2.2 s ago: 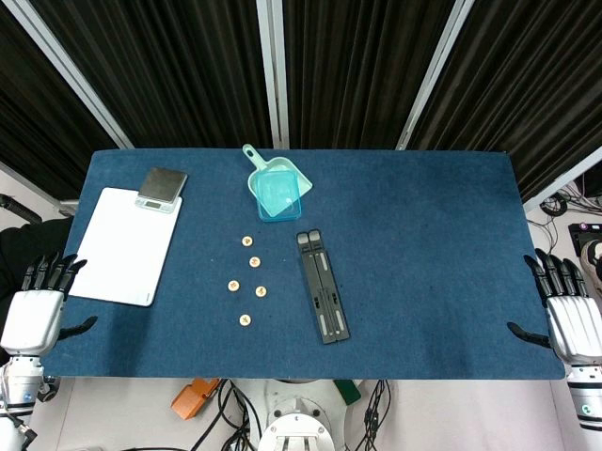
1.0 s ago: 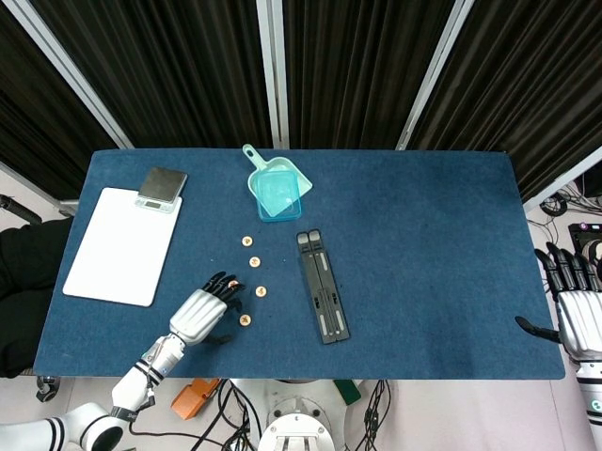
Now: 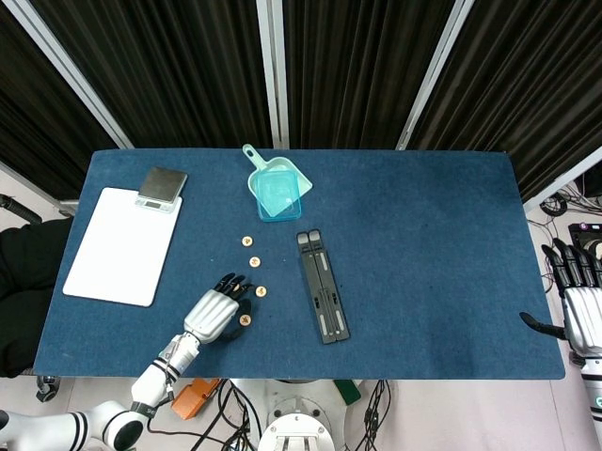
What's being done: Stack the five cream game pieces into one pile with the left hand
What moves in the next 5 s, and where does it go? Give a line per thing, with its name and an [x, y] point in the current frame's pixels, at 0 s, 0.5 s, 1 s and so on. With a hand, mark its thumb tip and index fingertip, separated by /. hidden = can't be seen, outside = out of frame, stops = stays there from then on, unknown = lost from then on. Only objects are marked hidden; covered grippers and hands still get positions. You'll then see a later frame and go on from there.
round cream game piece: [245, 320] [241, 308] [234, 289] [233, 285] [232, 285] [232, 285] [232, 285] hidden hidden hidden [232, 285]
round cream game piece: [261, 291] [261, 291] [261, 291] [261, 291] [261, 291] [261, 291] [261, 291] [261, 291] [261, 292] [257, 287] [242, 283]
left robot hand: [242, 329]/[246, 313] [238, 316]/[243, 301] [232, 297]/[236, 282] [231, 293]/[234, 277] [230, 293]/[232, 277] [230, 293]/[232, 277] [234, 297]/[239, 275] [250, 302]/[256, 280] [258, 301]/[263, 284] [254, 295]/[257, 279] [239, 291]/[242, 276]
right robot hand: [521, 314]/[543, 246] [522, 314]/[544, 247] [523, 314]/[546, 246] [522, 314]/[545, 246] [521, 314]/[545, 246] [523, 315]/[546, 246] [524, 315]/[547, 247] [526, 315]/[550, 248] stops

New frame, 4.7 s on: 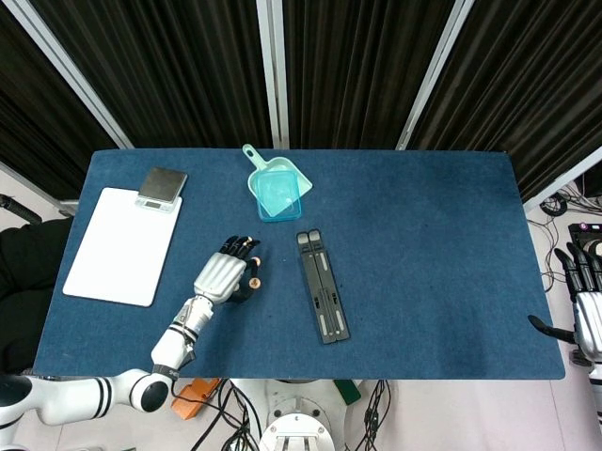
round cream game piece: [255, 283] [234, 283] stops
round cream game piece: [255, 262] [255, 262] [255, 262] [255, 262] [255, 262] [255, 262] [255, 262] [255, 262] [254, 262] [241, 268] [232, 279]
left robot hand: [251, 291]/[254, 275] [231, 291]/[234, 276] [229, 291]/[231, 275] [229, 291]/[230, 275] [229, 293]/[230, 276] [243, 287]/[249, 264] [249, 278]/[253, 258] [252, 271]/[255, 255] [251, 270]/[253, 254] [237, 278]/[240, 262] [230, 287]/[232, 271]

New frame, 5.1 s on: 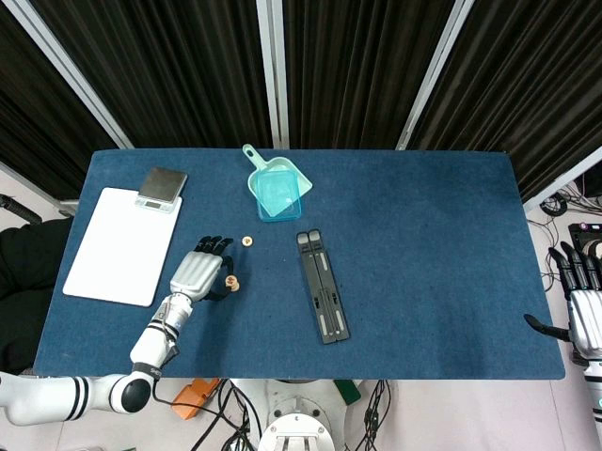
round cream game piece: [247, 241] [247, 241] [247, 241] [247, 241] [247, 241] [247, 241] [247, 241] [247, 241] [248, 240] [248, 240] [231, 267]
left robot hand: [229, 289]/[230, 273] [230, 288]/[231, 273] [230, 290]/[231, 274] [228, 291]/[229, 274] [228, 292]/[229, 274] [240, 272]/[241, 252] [243, 249]/[244, 226] [245, 249]/[244, 233] [246, 248]/[246, 234] [246, 247]/[246, 232] [229, 275]/[229, 260]

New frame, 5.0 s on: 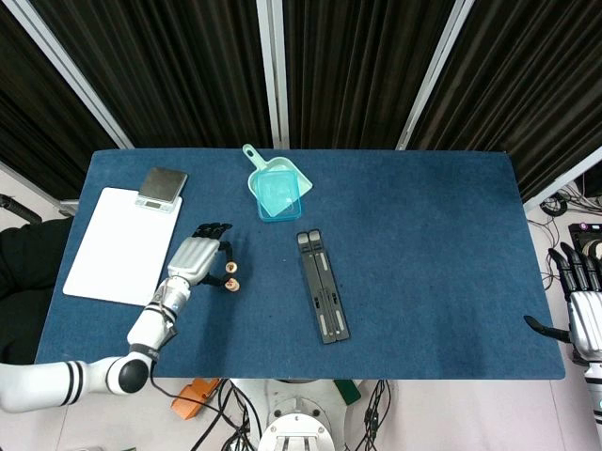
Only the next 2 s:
round cream game piece: [231, 267] [230, 283] stops
left robot hand: [229, 275]/[229, 260] [229, 291]/[229, 275] [230, 289]/[229, 273] [228, 291]/[228, 274] [227, 293]/[229, 274]

